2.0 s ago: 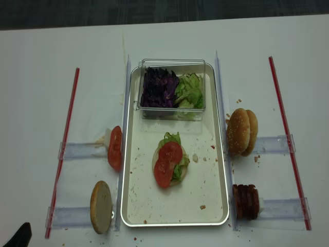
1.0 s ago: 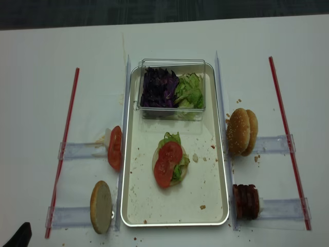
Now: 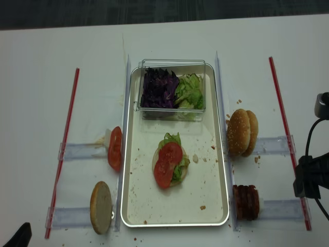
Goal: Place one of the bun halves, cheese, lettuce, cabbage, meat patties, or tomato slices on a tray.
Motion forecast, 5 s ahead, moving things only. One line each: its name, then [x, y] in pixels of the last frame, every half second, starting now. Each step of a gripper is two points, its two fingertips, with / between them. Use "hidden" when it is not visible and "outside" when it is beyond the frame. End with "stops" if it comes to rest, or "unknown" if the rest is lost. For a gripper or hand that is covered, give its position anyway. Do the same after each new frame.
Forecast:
right gripper: [314, 198]/[328, 191] [314, 201]/[328, 193] [310, 204]/[328, 195] [289, 204]/[324, 194] [243, 204]/[298, 189] [212, 208]/[271, 192] [208, 210]/[264, 193] [211, 214]/[261, 193] [212, 216]/[258, 194] [211, 217]/[256, 196] [216, 214]/[251, 197]

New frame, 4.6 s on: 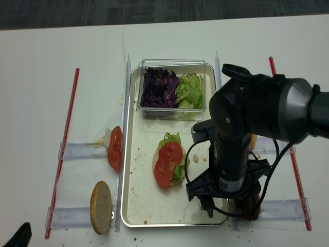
round meat patty slice: [243, 202] [243, 202] [243, 202] [243, 202] [243, 202] [243, 202] [243, 202] [243, 201] [242, 199] [230, 182] [206, 168]
right gripper: [211, 217]/[255, 196] [218, 212]/[250, 197] [226, 207]/[245, 199] [232, 204]/[242, 200] [235, 203]/[242, 200] [237, 201]/[243, 199] [238, 200]/[245, 197] [239, 197]/[245, 195] [238, 195]/[245, 192] [228, 179]/[235, 178] [205, 165]/[211, 165]

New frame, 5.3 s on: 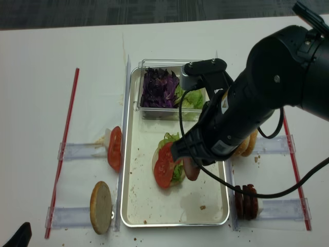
round meat patty slice: [191, 165] [180, 156] [169, 147] [168, 151] [167, 155] [167, 156] [168, 156] [170, 157] [173, 158] stops
right gripper: [189, 161]/[195, 162] [181, 152]/[186, 155] [173, 144]/[177, 148] [172, 149]/[176, 153] [171, 153]/[175, 157] [171, 154]/[174, 158] [172, 153]/[176, 158] [171, 153]/[178, 158] [168, 152]/[182, 160] [165, 151]/[184, 161] [166, 152]/[186, 161]

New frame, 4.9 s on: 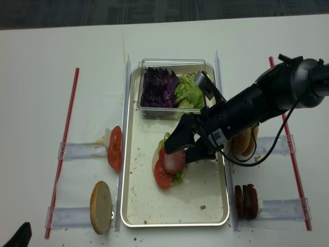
right gripper: [166, 152]/[185, 162] [171, 150]/[193, 154] [185, 126]/[210, 124] [199, 102]/[228, 93] [227, 82]/[259, 63] [246, 74]/[280, 57] [263, 69]/[298, 55] [280, 63]/[317, 52] [285, 59]/[323, 49] [292, 54]/[328, 46] [313, 94]/[328, 87]

